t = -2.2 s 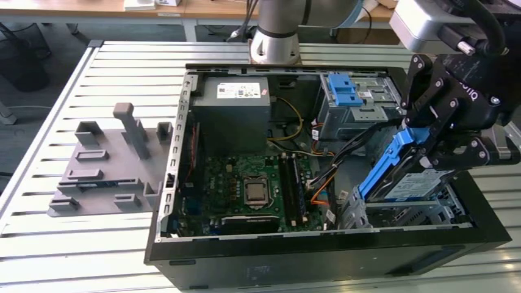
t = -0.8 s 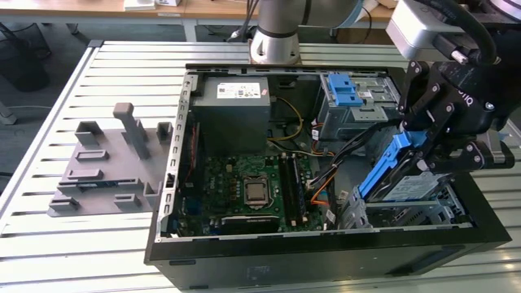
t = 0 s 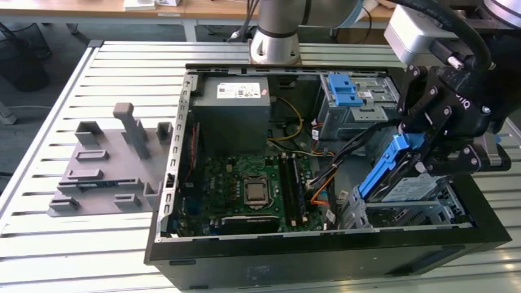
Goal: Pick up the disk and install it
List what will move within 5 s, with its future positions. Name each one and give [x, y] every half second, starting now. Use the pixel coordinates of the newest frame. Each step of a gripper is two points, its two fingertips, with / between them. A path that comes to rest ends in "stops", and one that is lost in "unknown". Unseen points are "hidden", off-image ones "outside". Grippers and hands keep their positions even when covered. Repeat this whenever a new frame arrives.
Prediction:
hard disk in blue caddy: [417, 171] [416, 172] [415, 174] [414, 175] [412, 177] [411, 179] [409, 180] [408, 182] [407, 183] [405, 185] [404, 186]
gripper: [399, 153]/[409, 172] [398, 154]/[407, 174] [397, 156]/[406, 175] [396, 158]/[405, 177] [395, 160]/[403, 179] [393, 162]/[402, 181] [392, 165]/[400, 184] [390, 167]/[399, 186] [389, 169]/[397, 188] [388, 171]/[396, 189] [386, 173]/[394, 191]

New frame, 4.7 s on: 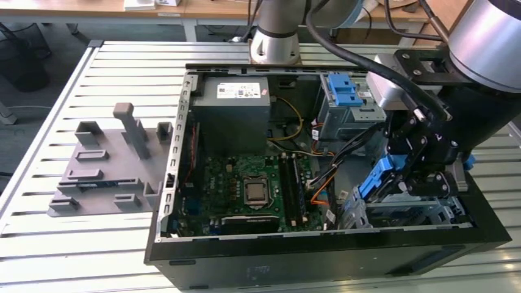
hard disk in blue caddy: [405, 186] [403, 187] [402, 188] [402, 189] [399, 192] [386, 207] stops
gripper: [387, 171]/[395, 190] [386, 174]/[393, 192] [385, 175]/[392, 193] [385, 175]/[392, 193] [385, 175]/[392, 194] [384, 173]/[393, 196] [385, 175]/[392, 193] [387, 181]/[389, 187] stops

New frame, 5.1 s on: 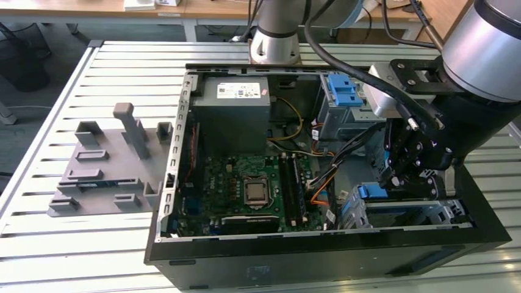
gripper: [388, 184]/[388, 185] [391, 184]/[392, 185] [400, 184]/[401, 184] [407, 183]/[407, 184] [412, 183]/[412, 183] [415, 182]/[415, 182] [415, 178]/[415, 178] stops

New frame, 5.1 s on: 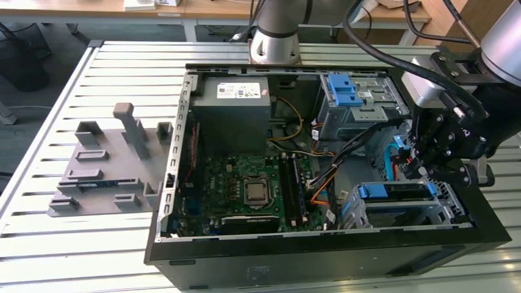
gripper: [413, 175]/[414, 175] [411, 169]/[412, 170] [413, 169]/[413, 169] [414, 168]/[414, 169] [416, 167]/[416, 168] [417, 165]/[419, 169] stops

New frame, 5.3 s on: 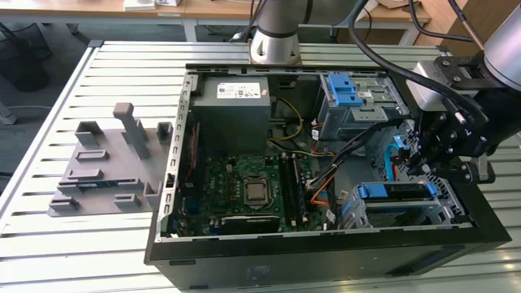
gripper: [415, 167]/[417, 171] [416, 168]/[417, 171] [416, 169]/[418, 173] [413, 170]/[415, 173] [412, 173]/[414, 177] [412, 174]/[414, 178] [413, 175]/[415, 179] [414, 177]/[415, 181] stops

